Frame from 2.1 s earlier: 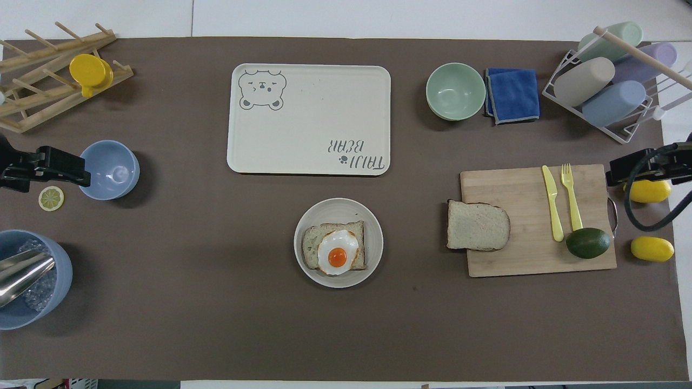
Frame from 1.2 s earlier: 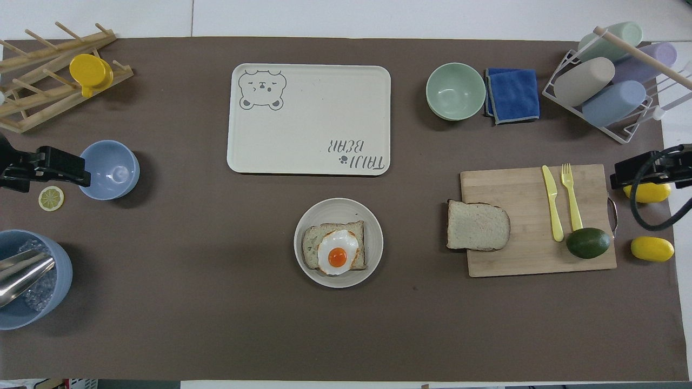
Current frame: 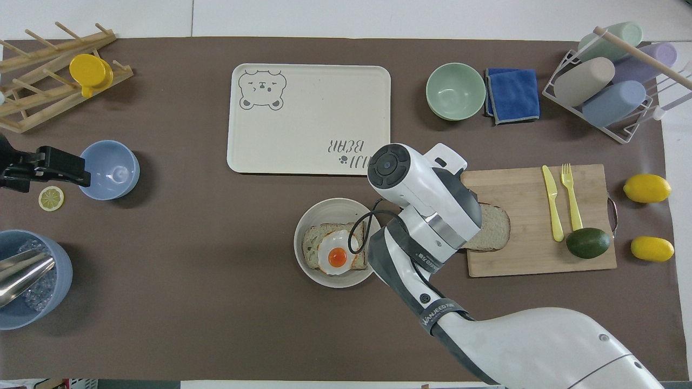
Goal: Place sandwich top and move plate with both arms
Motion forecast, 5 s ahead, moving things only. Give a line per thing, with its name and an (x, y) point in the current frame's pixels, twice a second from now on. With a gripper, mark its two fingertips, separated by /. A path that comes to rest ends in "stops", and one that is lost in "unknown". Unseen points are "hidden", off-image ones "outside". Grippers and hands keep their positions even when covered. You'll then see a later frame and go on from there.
plain bread slice: (478, 226) (478, 226) (483, 227) (483, 227) (393, 224) (343, 232) stops
robot's left gripper: (83, 178)/(26, 185) (83, 178)/(26, 185) (83, 178)/(26, 185) (83, 178)/(26, 185) (83, 178)/(26, 185) (83, 178)/(26, 185) (83, 179)/(26, 185) (83, 179)/(26, 185) (121, 187)/(65, 191) (232, 227)/(184, 229) (289, 239)/(248, 238)
robot's right gripper: (464, 205)/(426, 208) (477, 213)/(440, 218) (474, 219)/(450, 222) (464, 221)/(459, 222) (394, 220)/(391, 220) (328, 234)/(325, 235) (328, 234)/(305, 239) (444, 174)/(391, 180) (589, 162)/(530, 164) (627, 172)/(568, 176) (632, 188)/(574, 191)

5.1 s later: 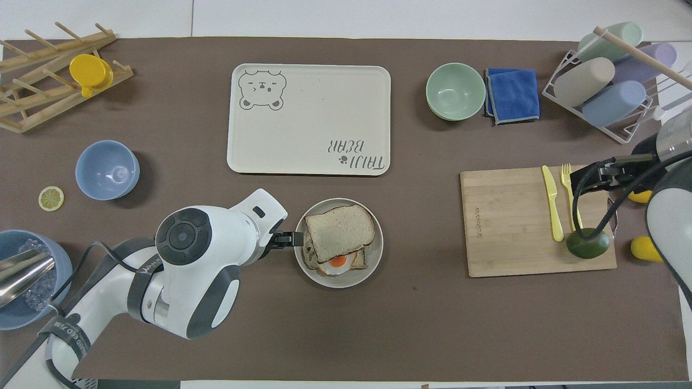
plain bread slice: (341, 231) (341, 231) (339, 231) (337, 230) (331, 211) (310, 150) (305, 113) stops
round white plate: (338, 243) (338, 243) (337, 243) (336, 241) (330, 223) (310, 164) (304, 126) stops
bread slice with fried egg: (335, 247) (335, 247) (334, 247) (333, 247) (327, 228) (308, 169) (301, 131) stops
robot's left gripper: (294, 237)/(254, 238) (300, 232)/(267, 237) (306, 237)/(280, 242) (298, 241)/(296, 242) (297, 233)/(295, 234) (260, 161)/(259, 162) (259, 125)/(258, 125) (265, 120)/(264, 120) (267, 113)/(245, 117) (201, 106)/(163, 113) (100, 156)/(46, 161)
robot's right gripper: (634, 187)/(576, 190) (651, 182)/(592, 183) (661, 182)/(602, 182) (654, 180)/(597, 180) (650, 179)/(593, 180) (648, 177)/(591, 181) stops

